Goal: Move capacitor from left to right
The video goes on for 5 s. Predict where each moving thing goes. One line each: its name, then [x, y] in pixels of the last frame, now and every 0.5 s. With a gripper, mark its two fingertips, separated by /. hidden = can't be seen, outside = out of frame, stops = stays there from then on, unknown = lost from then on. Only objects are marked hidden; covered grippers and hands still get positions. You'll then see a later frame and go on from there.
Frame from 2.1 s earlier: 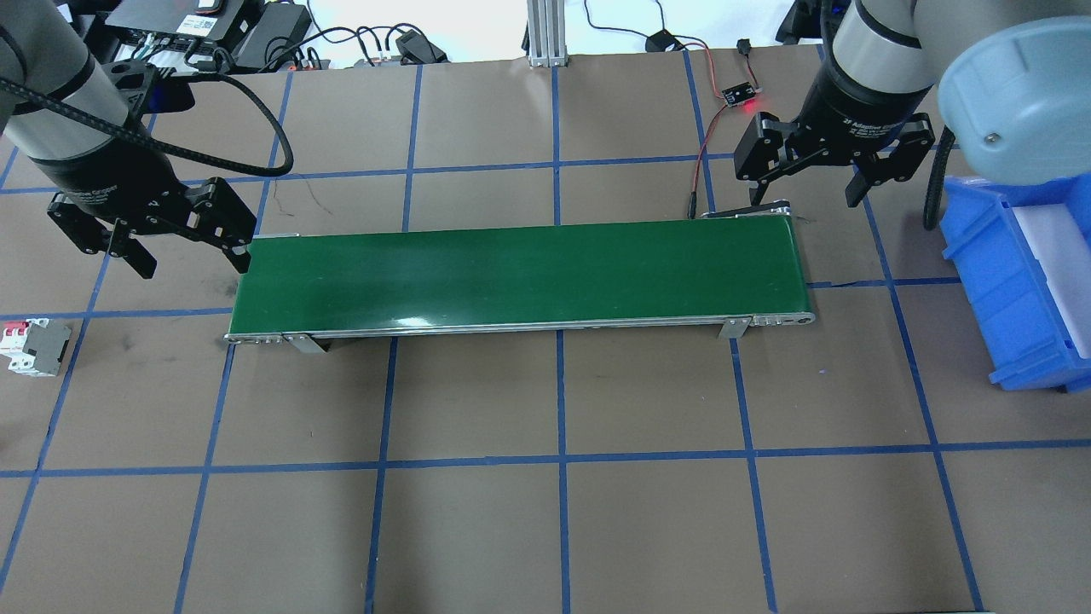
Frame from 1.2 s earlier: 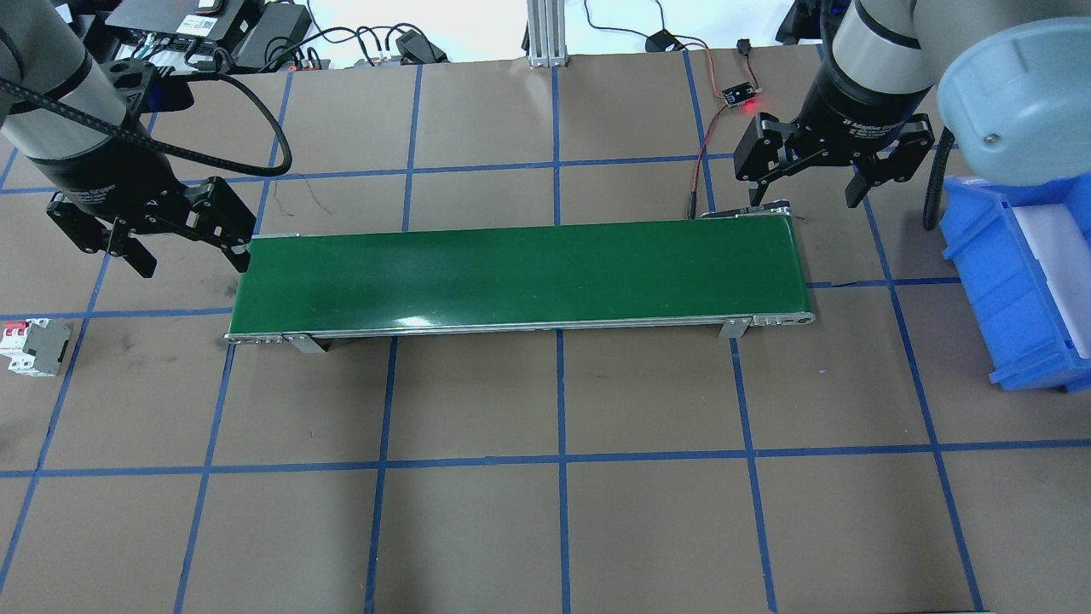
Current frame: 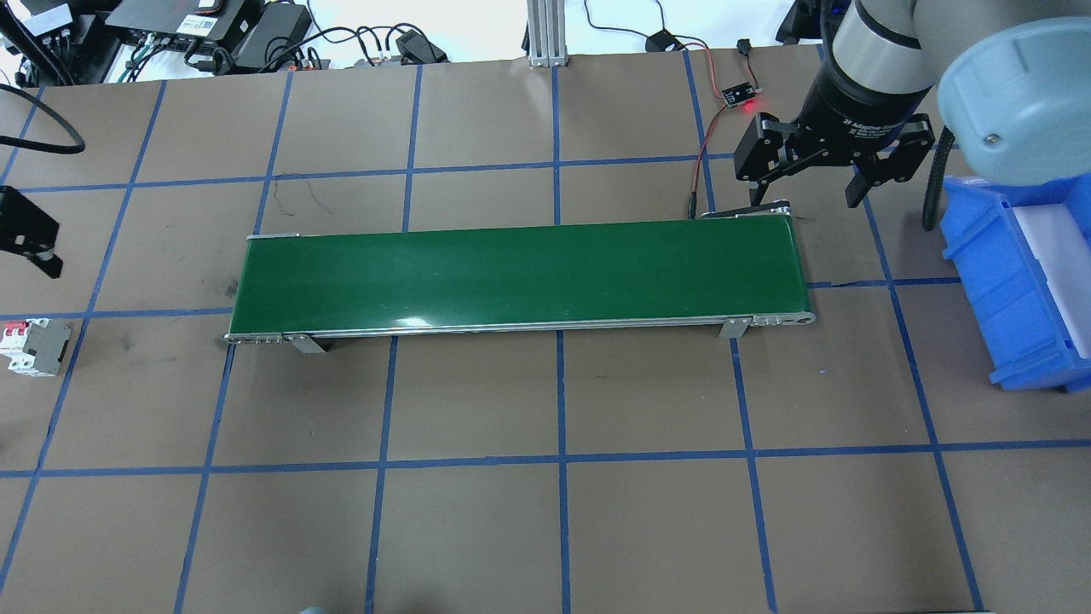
robot's left gripper: outside/[53, 273] outside outside outside outside outside outside outside outside outside outside

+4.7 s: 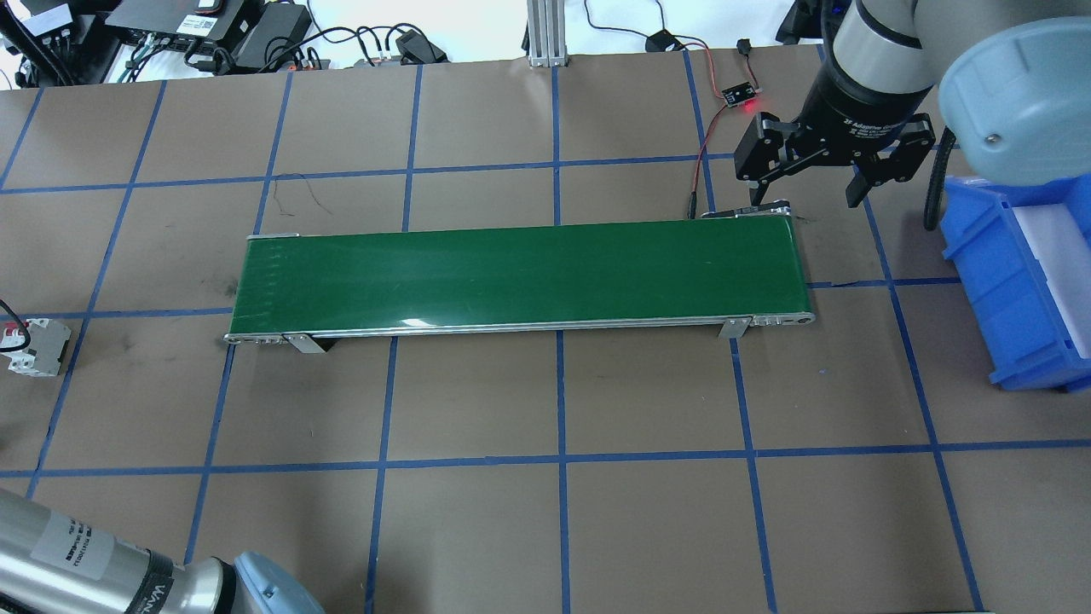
dark cylindrical capacitor: hidden hidden hidden hidden hidden hidden hidden [56, 246] [67, 256] [129, 251] [205, 260]
robot's left gripper: outside outside outside outside outside outside outside [44, 239]/[73, 238] [47, 265]/[78, 265] [103, 256]/[132, 257] [194, 245]/[224, 244]

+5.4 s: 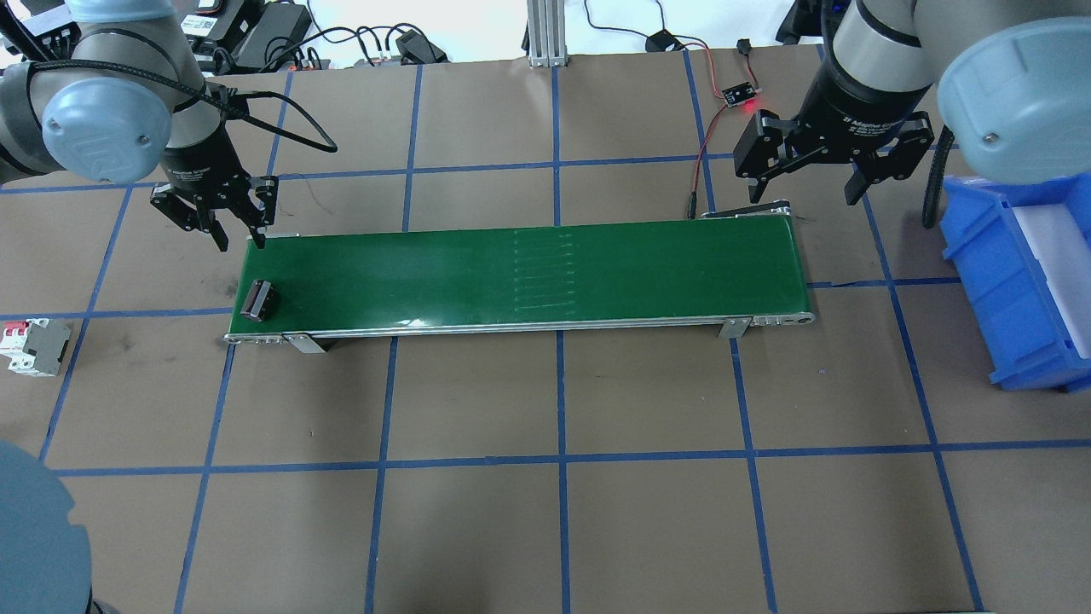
dark cylindrical capacitor: [259, 300] [277, 298] [299, 297] [331, 296] [357, 295] [386, 294] [415, 294] [441, 292] [469, 290] [495, 288] [523, 288]
robot's left gripper: [223, 247]/[259, 244] [233, 245]/[284, 241] [208, 211]/[278, 203] [173, 197]/[245, 187] [158, 189]/[233, 178] [119, 186]/[196, 172] [100, 181]/[179, 166] [99, 174]/[180, 159] [157, 152]/[240, 144] [178, 144]/[262, 139] [167, 137]/[254, 134]
robot's right gripper: [756, 195]/[845, 197] [756, 196]/[844, 198] [756, 196]/[845, 199] [755, 199]/[843, 202] [755, 200]/[843, 202] [754, 200]/[842, 202] [744, 205]/[829, 209] [743, 224]/[827, 227] [730, 254]/[807, 257] [713, 254]/[779, 254] [683, 264]/[745, 269]

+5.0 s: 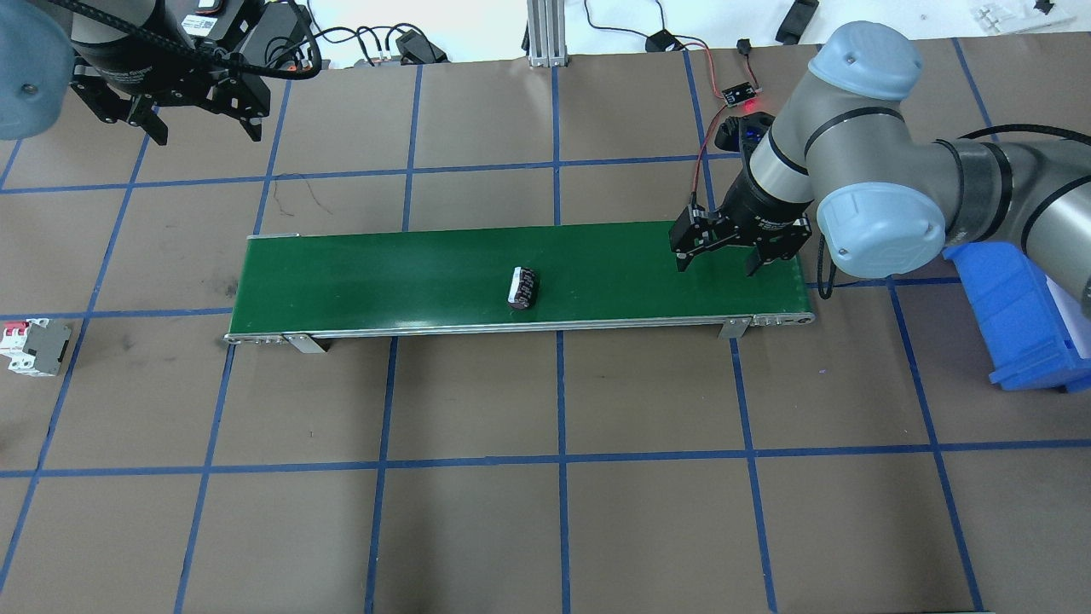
dark cylindrical capacitor: [522, 288] [552, 287] [581, 285] [611, 284] [640, 283] [665, 281] [695, 281] [723, 280] [730, 278] [751, 255] [828, 217]
robot's left gripper: [168, 138]/[254, 134] [160, 137]/[251, 134] [176, 154]/[267, 153] [196, 166]/[282, 164] [211, 171]/[294, 169] [209, 170]/[293, 169] [203, 164]/[288, 163] [192, 161]/[280, 160] stops
robot's right gripper: [683, 264]/[746, 269] [695, 264]/[758, 272] [698, 271]/[761, 281] [695, 272]/[757, 283] [695, 275]/[757, 287] [696, 267]/[759, 279] [696, 268]/[758, 281] [693, 278]/[751, 291] [710, 288]/[739, 294] [726, 266]/[751, 272] [814, 226]/[842, 229]

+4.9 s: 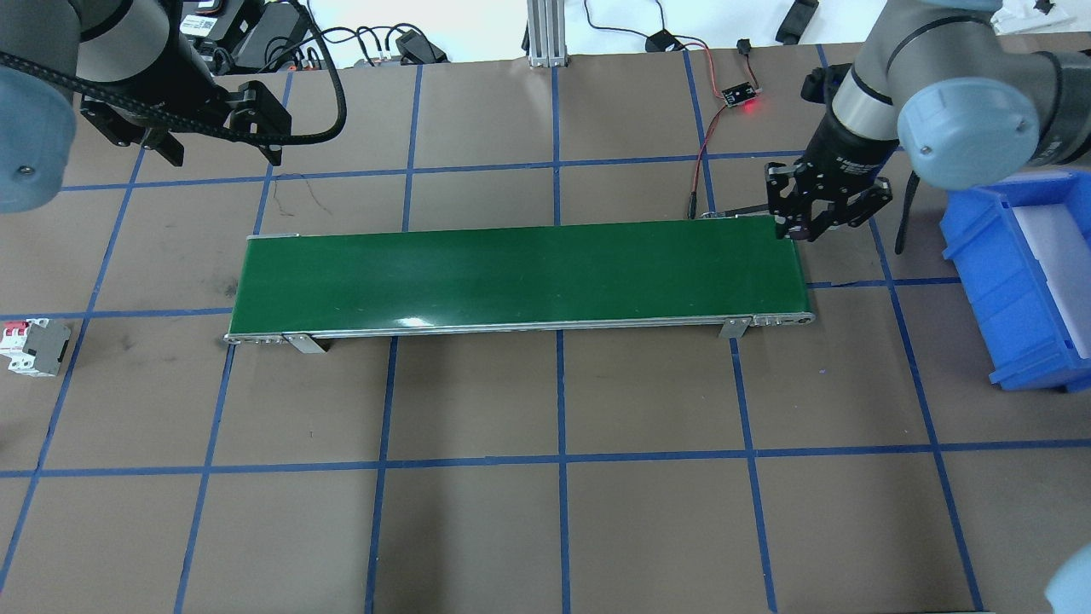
dark cylindrical capacitor: [791, 223] [919, 203] [1013, 224] [1080, 249] [1060, 266] [1052, 262] [1038, 246] stops
robot's right gripper: [777, 233]/[804, 238] [910, 215]/[941, 214] [1026, 235]/[1057, 233] [1080, 257]/outside [1057, 273]/[1083, 271] [1047, 275]/[1072, 273] [1027, 247]/[1073, 245] [1043, 243]/outside [1089, 233]/outside [1078, 196]/outside [949, 162]/[1043, 166]

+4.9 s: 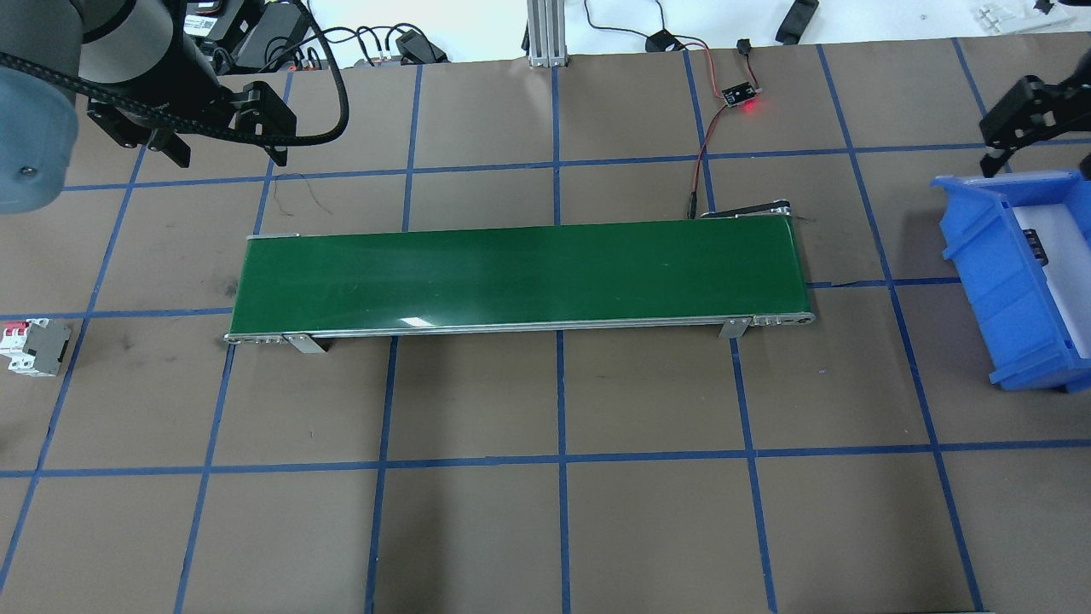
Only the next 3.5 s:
robot's left gripper: [192, 160]/[281, 158] [192, 160]/[281, 158] [191, 159]/[281, 158] [192, 160]/[281, 158] [191, 159]/[281, 158] [190, 157]/[280, 155] [203, 217]/[292, 213] [277, 257]/[362, 255]
robot's right gripper: [994, 169]/[1088, 172] [836, 161]/[930, 169] [760, 178]/[852, 189] [735, 188]/[826, 197] stops

